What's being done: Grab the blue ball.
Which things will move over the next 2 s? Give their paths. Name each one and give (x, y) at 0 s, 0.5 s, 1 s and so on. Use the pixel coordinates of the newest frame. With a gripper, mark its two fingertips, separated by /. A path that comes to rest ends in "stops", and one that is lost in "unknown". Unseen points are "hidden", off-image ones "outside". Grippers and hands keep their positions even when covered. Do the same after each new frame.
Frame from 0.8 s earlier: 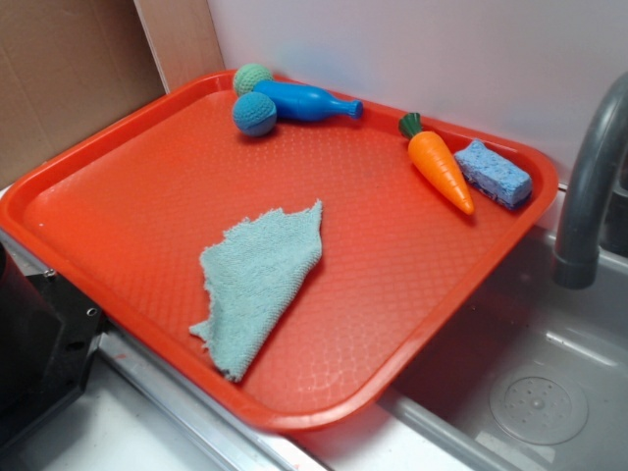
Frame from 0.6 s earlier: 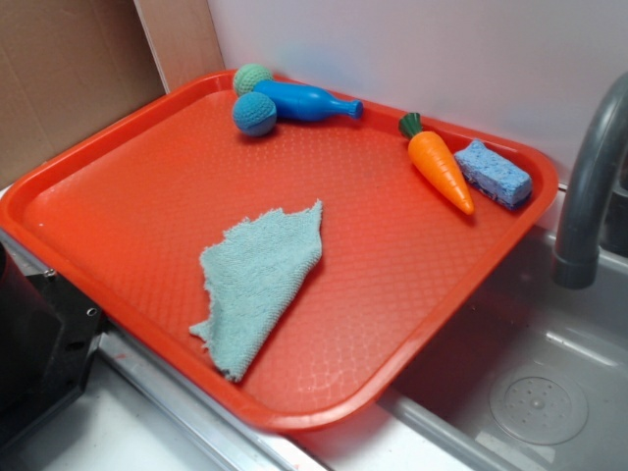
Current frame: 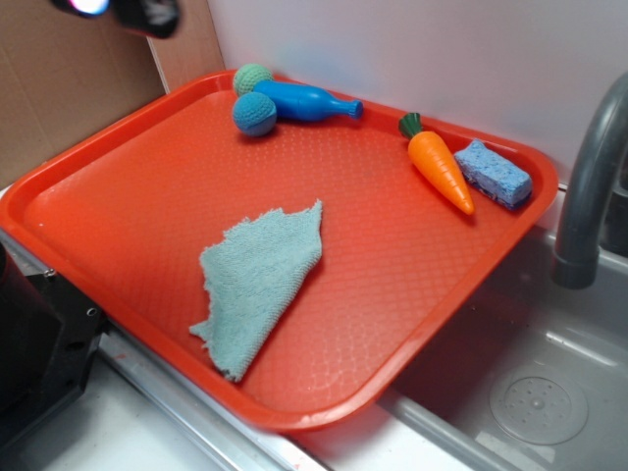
robot's right gripper: (107, 33)/(166, 46) (148, 45)/(207, 54) (204, 91)/(266, 100) (220, 122)/(273, 130) (229, 132)/(263, 138)

